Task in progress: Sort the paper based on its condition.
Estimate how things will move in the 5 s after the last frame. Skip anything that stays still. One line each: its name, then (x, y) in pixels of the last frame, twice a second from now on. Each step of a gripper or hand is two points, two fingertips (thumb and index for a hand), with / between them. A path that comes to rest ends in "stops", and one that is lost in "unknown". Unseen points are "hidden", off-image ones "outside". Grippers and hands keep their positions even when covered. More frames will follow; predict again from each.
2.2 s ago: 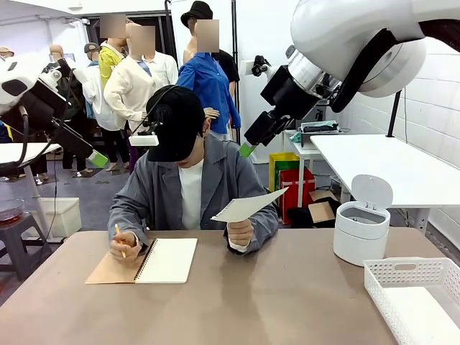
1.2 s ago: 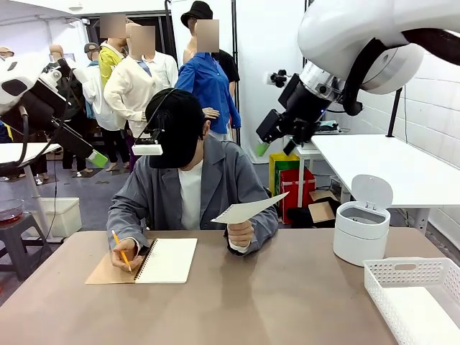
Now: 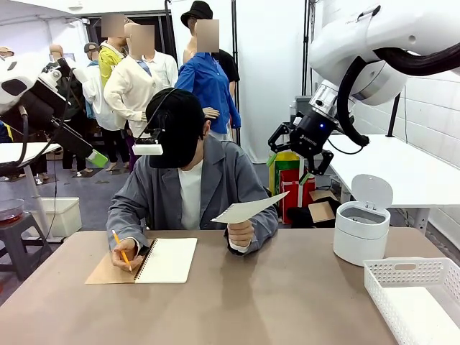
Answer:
flat white paper sheet: (247, 209) (248, 209) (250, 209) (250, 209) (250, 209) (250, 210) (250, 210) (250, 207) (249, 206) (259, 197) (296, 175)
yellow pencil: (122, 252) (122, 252) (123, 252) (130, 249) (145, 245) (154, 245) (157, 244) (159, 241) (163, 239) (165, 240) (159, 244)
hand on the left: (120, 250)/(126, 264) (120, 250)/(126, 264) (121, 250)/(126, 264) (133, 252)/(134, 263) (154, 255)/(150, 260) (161, 253)/(159, 259) (164, 252)/(163, 257) (167, 249)/(165, 254) (172, 247)/(170, 252) (174, 247)/(171, 252) (166, 252)/(162, 258)
hand on the right: (234, 218)/(229, 226) (235, 218)/(229, 225) (236, 218)/(229, 225) (236, 218)/(229, 225) (236, 218)/(229, 226) (236, 218)/(229, 226) (236, 218)/(229, 226) (236, 218)/(229, 226) (235, 220)/(229, 228) (215, 233)/(210, 240) (193, 259)/(188, 273)
robot's right gripper: (298, 185)/(268, 167) (295, 204)/(266, 183) (280, 205)/(259, 181) (275, 210)/(257, 184) (272, 224)/(255, 195) (262, 225)/(248, 194) (254, 223)/(246, 204) (249, 214)/(249, 212) (248, 212)/(248, 212) (252, 193)/(252, 192) (283, 170)/(283, 170)

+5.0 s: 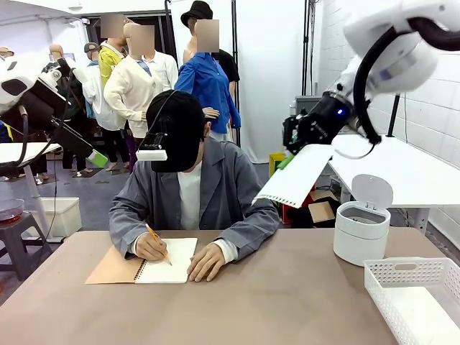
flat white paper sheet: (296, 175) (333, 162) (349, 160) (369, 169) (392, 192) (416, 215) (429, 239) (430, 249) (429, 255) (433, 268) (436, 281)
yellow pencil: (159, 244) (149, 245) (151, 245) (154, 244) (155, 240) (156, 237) (158, 236) (153, 235) (148, 239) (135, 243) (122, 247)
hand on the left: (166, 252)/(162, 258) (153, 252)/(149, 258) (157, 252)/(153, 258) (160, 251)/(156, 257) (162, 248)/(159, 253) (165, 245)/(161, 250) (167, 243)/(164, 248) (162, 241)/(159, 247) (157, 246)/(153, 252) (141, 249)/(136, 256) (125, 253)/(119, 261)
robot's right gripper: (283, 170)/(283, 170) (322, 154)/(322, 154) (354, 152)/(354, 152) (350, 154)/(349, 154) (362, 162)/(362, 162) (403, 204)/(403, 204) (420, 236)/(420, 235) (420, 238)/(419, 238) (418, 243)/(418, 243) (420, 265)/(419, 265) (427, 268)/(427, 268)

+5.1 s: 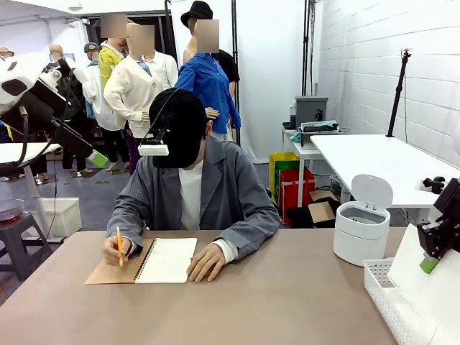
flat white paper sheet: (437, 284) (431, 295) (426, 304) (426, 308) (427, 314) (427, 318) stops
white notebook page: (168, 260) (168, 260) (168, 260) (168, 258) (168, 258) (168, 256) (168, 255) (183, 254) (211, 255) (208, 252) (204, 246)
yellow pencil: (119, 247) (118, 256) (120, 257) (121, 257) (121, 258) (120, 258) (119, 260) (119, 261) (119, 262) (122, 261) (130, 263)
hand on the left: (122, 254)/(116, 262) (118, 261)/(115, 272) (120, 262)/(120, 274) (122, 262)/(123, 273) (122, 262)/(123, 273) (121, 262)/(123, 273) (120, 263)/(121, 275) (120, 265)/(120, 276) (120, 265)/(120, 277) (123, 265)/(123, 276) (130, 263)/(128, 275)
hand on the right: (193, 259)/(188, 273) (179, 266)/(177, 281) (174, 269)/(173, 282) (177, 259)/(175, 272) (176, 255)/(177, 267) (175, 255)/(178, 267) (177, 256)/(181, 265) (197, 255)/(197, 262) (231, 250)/(225, 261) (227, 248)/(220, 259) (224, 245)/(213, 255)
robot's right gripper: (427, 272)/(427, 272) (421, 286)/(421, 286) (413, 286)/(409, 285) (428, 288)/(402, 280) outside/(424, 284) outside/(435, 275) outside/(432, 273) (446, 267)/(410, 270) (364, 235)/(340, 242) (312, 186)/(291, 196) (290, 149)/(268, 158)

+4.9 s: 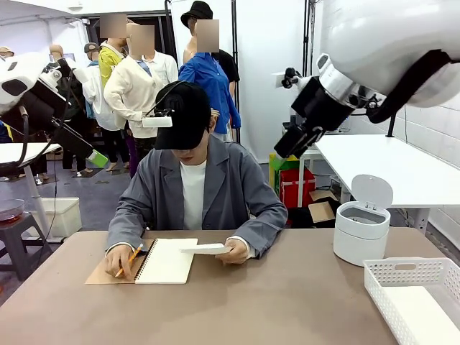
white notebook page: (206, 249) (193, 236) (178, 234) (175, 241) (177, 237) (183, 228) (191, 204) (188, 210) (180, 213) (200, 212) (243, 213)
hand on the left: (129, 263)/(128, 275) (146, 250)/(146, 261) (170, 235)/(171, 245) (169, 237)/(169, 246) (167, 234)/(167, 241) (174, 223)/(169, 232) (183, 202)/(190, 208) (183, 201)/(194, 214) (179, 204)/(187, 212) (184, 206)/(198, 217) (168, 203)/(192, 222)
hand on the right: (224, 247)/(215, 257) (216, 239)/(201, 248) (197, 235)/(188, 245) (191, 234)/(190, 245) (190, 227)/(190, 238) (196, 220)/(194, 226) (195, 199)/(190, 204) (189, 200)/(182, 210) (184, 199)/(185, 204) (191, 199)/(195, 205) (234, 203)/(238, 209)
robot's right gripper: (293, 155)/(271, 164) (285, 133)/(262, 139) stops

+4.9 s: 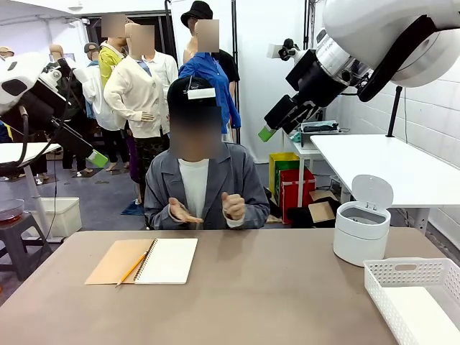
white notebook page: (233, 206) (284, 239) (295, 262) stops
yellow pencil: (132, 270) (132, 270) (132, 270) (132, 270) (132, 270) (132, 270) (132, 270) (132, 270) (136, 243) (160, 243) (165, 245)
hand on the left: (173, 200)/(201, 221) (146, 216)/(155, 226) (147, 216)/(158, 227) (147, 216)/(159, 228) (147, 216)/(159, 228) (147, 216)/(159, 228) (147, 216)/(159, 228) (133, 236)/(123, 251) (136, 242)/(131, 250) (165, 246)/(165, 254) (170, 249)/(167, 256)
hand on the right: (224, 194)/(226, 201) (273, 241)/(283, 242) (285, 265)/(299, 277) (287, 245)/(307, 261) (267, 221)/(274, 227) (226, 241)/(228, 248) (226, 241)/(228, 248) (189, 242)/(192, 249) (184, 257)/(183, 267) stops
robot's right gripper: (284, 132)/(261, 138) (284, 132)/(261, 138) (284, 132)/(261, 138) (284, 132)/(261, 138) (284, 132)/(261, 138) (284, 132)/(261, 138) (284, 132)/(261, 138) (293, 164)/(272, 171) (309, 213)/(288, 224) (314, 243)/(291, 257) (312, 243)/(289, 258)

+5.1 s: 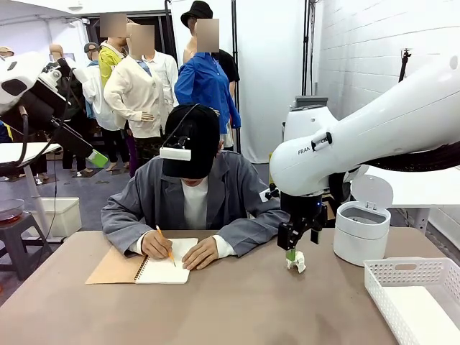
white notebook page: (295, 262) (295, 262) (295, 262) (295, 262) (295, 262) (296, 262) (298, 259) (303, 246) (313, 216) (324, 186) (333, 177)
robot's right gripper: (313, 245)/(289, 260) (308, 247)/(284, 261) (302, 251)/(277, 262) (312, 257)/(286, 267) (314, 262)/(288, 272) (306, 265)/(287, 271) (300, 267)/(292, 270) (306, 254)/(298, 256) (314, 222)/(307, 225) (324, 191)/(317, 193) (343, 182)/(336, 186)

